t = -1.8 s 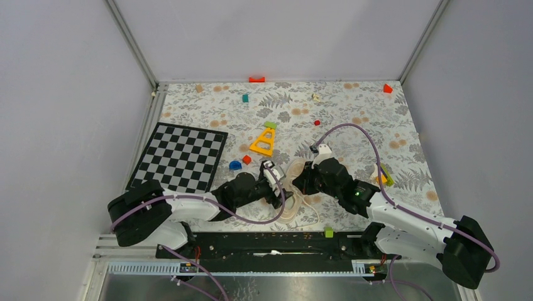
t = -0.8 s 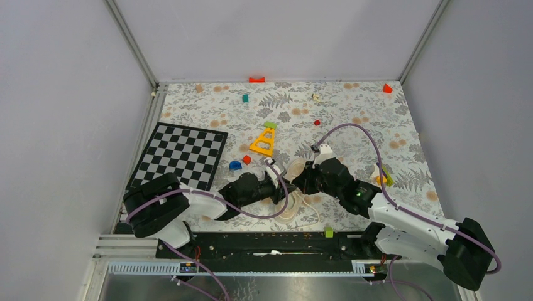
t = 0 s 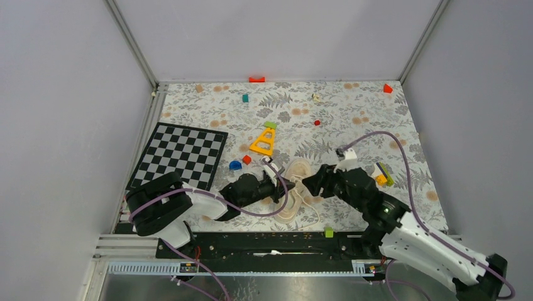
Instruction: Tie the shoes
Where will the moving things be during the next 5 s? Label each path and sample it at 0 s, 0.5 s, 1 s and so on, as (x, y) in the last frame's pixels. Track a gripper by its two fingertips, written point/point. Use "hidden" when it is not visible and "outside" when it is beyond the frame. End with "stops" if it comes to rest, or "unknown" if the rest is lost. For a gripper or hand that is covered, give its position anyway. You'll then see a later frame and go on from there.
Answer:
white shoelace: (301, 202) (301, 202) (301, 203) (301, 203) (299, 197) (297, 191) (296, 187) (296, 190) stops
robot's right gripper: (303, 180)/(313, 178) (305, 210)/(314, 208) (306, 209)/(312, 208) (309, 211)/(311, 211) (313, 186)/(313, 186) (299, 173)/(299, 173) (292, 179)/(292, 179) (293, 187)/(293, 187) (297, 195)/(297, 195) (295, 194)/(295, 194) (308, 192)/(308, 192)

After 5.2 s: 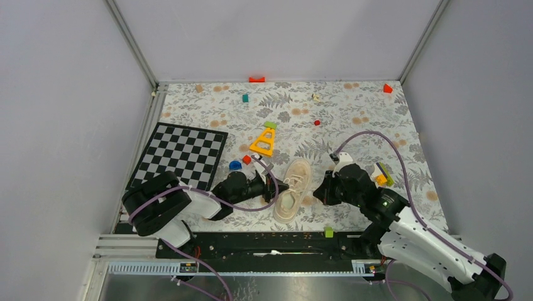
robot's left gripper: (288, 185)/(288, 185) (284, 184)/(284, 184) (286, 182)/(286, 182) (296, 181)/(296, 181) (299, 188)/(300, 188) (299, 191)/(299, 191) (297, 192)/(298, 192) (294, 193)/(295, 193) (295, 192)/(295, 192) stops
robot's right gripper: (314, 193)/(314, 193) (324, 209)/(324, 209) (324, 208)/(324, 208) (318, 203)/(318, 203) (309, 193)/(309, 193) (302, 181)/(302, 181) (297, 176)/(297, 176) (293, 178)/(293, 178) (291, 183)/(295, 181) (296, 183)/(304, 179) (303, 192)/(311, 189)

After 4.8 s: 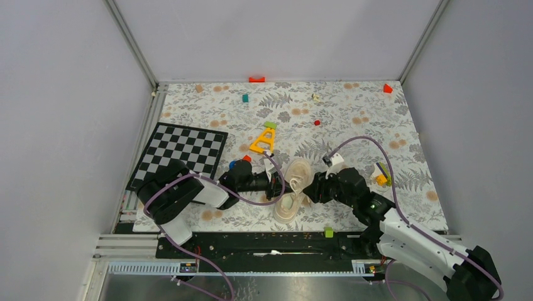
robot's right gripper: (303, 190)/(310, 187) (301, 189)/(306, 187) (298, 182)/(304, 179) (294, 178)/(294, 178) (289, 182)/(289, 182) (292, 184)/(292, 184) (295, 190)/(295, 190) (294, 190)/(294, 190) (295, 188)/(300, 186) (294, 189)/(304, 184) (291, 193)/(303, 186)

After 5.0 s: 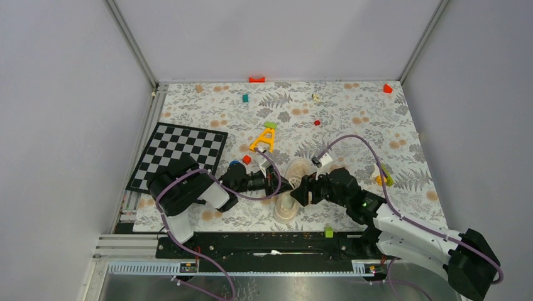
robot's right gripper: (291, 193)/(302, 186) (293, 190)/(299, 186) (293, 189)/(301, 185) (291, 188)/(299, 183) (293, 187)/(296, 185) (296, 186)/(296, 186) (293, 188)/(293, 188) (290, 190)/(290, 190) (290, 190)/(290, 190) (290, 192)/(290, 192) (292, 193)/(293, 193)

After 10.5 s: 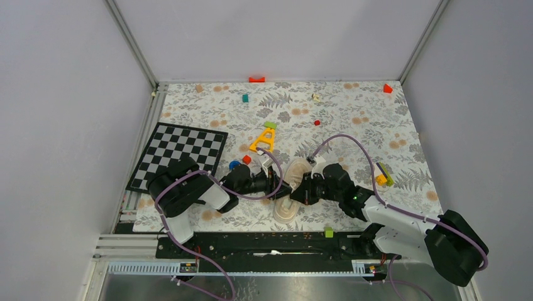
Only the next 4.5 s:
robot's left gripper: (292, 187)/(294, 191) (290, 185)/(294, 191) (285, 180)/(294, 191) (289, 186)/(292, 192) (288, 190)/(294, 199) (284, 185)/(292, 198) (279, 180)/(289, 190) (277, 169)/(290, 175) (279, 168)/(289, 172) (290, 170)/(295, 174)

